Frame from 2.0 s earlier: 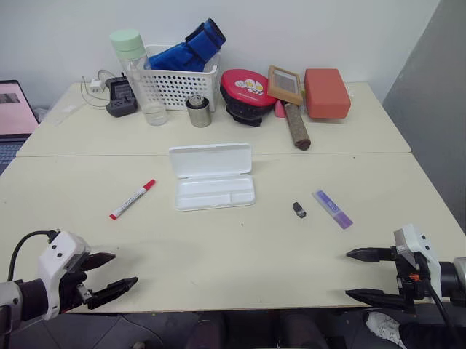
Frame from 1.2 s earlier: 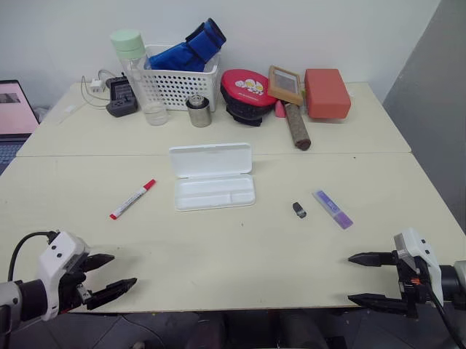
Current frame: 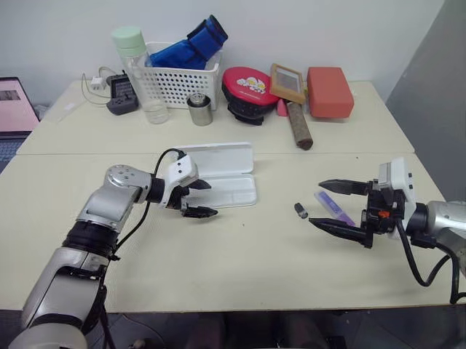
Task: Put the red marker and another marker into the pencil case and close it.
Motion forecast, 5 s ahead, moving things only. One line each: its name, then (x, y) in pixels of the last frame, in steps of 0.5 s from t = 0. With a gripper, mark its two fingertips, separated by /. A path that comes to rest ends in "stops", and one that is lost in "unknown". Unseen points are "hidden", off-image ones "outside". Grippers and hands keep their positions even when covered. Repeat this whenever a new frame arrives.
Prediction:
white pencil case: (216, 176) (210, 180) (210, 180) (219, 197) (224, 212) stops
left gripper: (211, 187)/(218, 212) (213, 194)/(218, 214) (213, 196)/(218, 213) (219, 212)/(220, 232) (224, 228)/(224, 249) (224, 225)/(225, 246) (227, 224)/(227, 255) (199, 177)/(213, 207) (130, 175)/(155, 191) (131, 189)/(152, 201) (135, 195)/(148, 203)
right gripper: (318, 184)/(309, 219) (321, 185)/(309, 219) (321, 184)/(308, 219) (323, 187)/(310, 222) (323, 193)/(310, 230) (323, 192)/(310, 228) (320, 193)/(309, 229) (309, 184)/(302, 228) (290, 190)/(288, 236) (289, 192)/(286, 236) (292, 188)/(289, 233)

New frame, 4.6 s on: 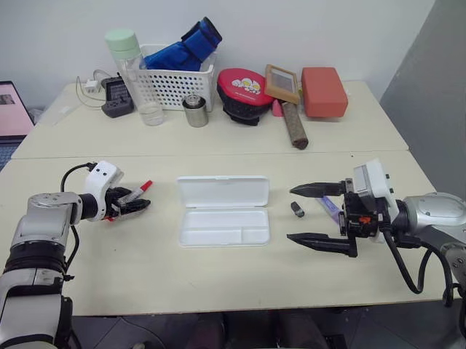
red marker: (131, 200) (134, 203) (136, 206) (170, 193) (203, 204) (232, 213) (233, 216) (234, 219) (234, 224) stops
purple pencil lead case: (332, 207) (332, 207) (332, 207) (332, 207) (332, 207) (332, 207) (332, 207) (332, 207) (332, 207) (333, 206) (317, 198)
left gripper: (133, 191)/(151, 201) (135, 196)/(147, 204) (138, 201)/(144, 206) (174, 188)/(178, 194) (207, 199)/(210, 207) (235, 209)/(237, 217) (242, 207)/(243, 229) (248, 206)/(249, 241) (278, 181)/(288, 217) (275, 175)/(287, 211) (227, 186)/(237, 223)
right gripper: (290, 190)/(287, 236) (292, 187)/(289, 232) (294, 183)/(291, 229) (299, 184)/(294, 229) (306, 186)/(298, 228) (312, 187)/(301, 228) (316, 187)/(303, 223) (320, 187)/(305, 217) (342, 203)/(318, 217) (341, 209)/(331, 214) (327, 199)/(319, 210)

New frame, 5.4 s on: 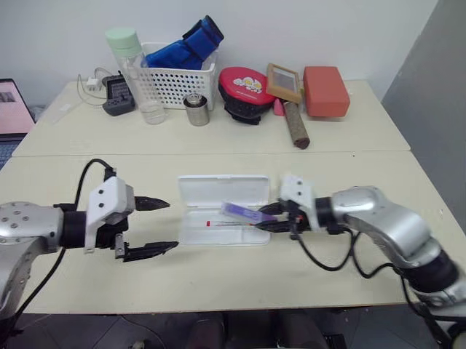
purple pencil lead case: (249, 214) (216, 224) (214, 230) (214, 236) (219, 236) (215, 237) stops
small dark eraser: hidden hidden hidden hidden hidden (296, 209) (296, 209) (294, 209) (253, 218) (250, 233) (250, 235)
left gripper: (170, 205)/(179, 243) (162, 213)/(170, 252) (162, 211)/(171, 248) (162, 209)/(172, 247) (186, 203)/(194, 242) (217, 200)/(223, 239) (224, 197)/(230, 236) (224, 197)/(230, 236) (210, 206)/(215, 244) (205, 202)/(210, 241) (205, 202)/(211, 241)
right gripper: (258, 210)/(254, 225) (225, 220)/(222, 234) (221, 225)/(219, 240) (218, 224)/(217, 248) (247, 212)/(244, 245) (303, 199)/(284, 219) (301, 202)/(286, 216) (294, 205)/(286, 211) (248, 215)/(246, 222) (246, 230)/(242, 236) (249, 224)/(248, 246)

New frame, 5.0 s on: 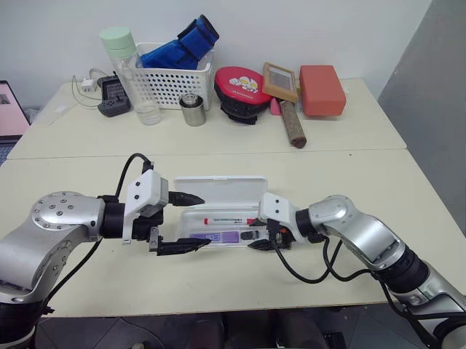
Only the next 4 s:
white pencil case: (221, 212) (221, 212) (221, 212) (221, 213) (220, 217) (219, 225) stops
left gripper: (205, 202)/(211, 241) (196, 196)/(205, 234) (171, 180)/(186, 214) (164, 176)/(181, 209) (165, 180)/(182, 213) (171, 190)/(186, 224) (171, 196)/(184, 230) (145, 183)/(165, 208) (111, 175)/(139, 190)
right gripper: (249, 224)/(248, 246) (246, 203)/(242, 238) (246, 155)/(239, 175) (241, 162)/(239, 166) (237, 186)/(236, 190) (236, 217)/(235, 220) (234, 225)/(232, 229) (262, 198)/(257, 207) (306, 167)/(295, 182)

